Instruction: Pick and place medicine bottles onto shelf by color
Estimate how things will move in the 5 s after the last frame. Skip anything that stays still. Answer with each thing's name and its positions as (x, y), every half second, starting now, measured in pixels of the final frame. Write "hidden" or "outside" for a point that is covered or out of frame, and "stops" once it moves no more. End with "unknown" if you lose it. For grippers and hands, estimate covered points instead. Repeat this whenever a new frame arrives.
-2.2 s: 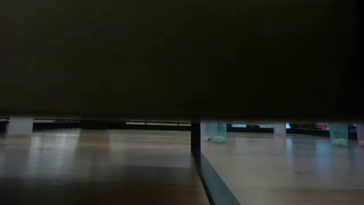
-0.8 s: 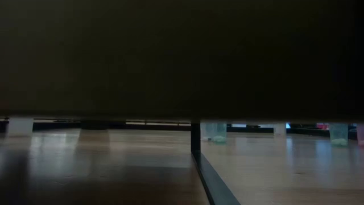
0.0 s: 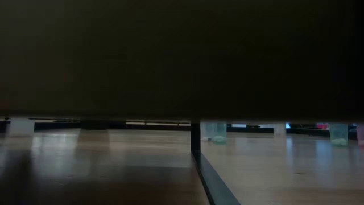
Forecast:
white translucent medicine bottle: (23, 120) (23, 120) (34, 108) hidden hidden hidden hidden hidden hidden hidden hidden

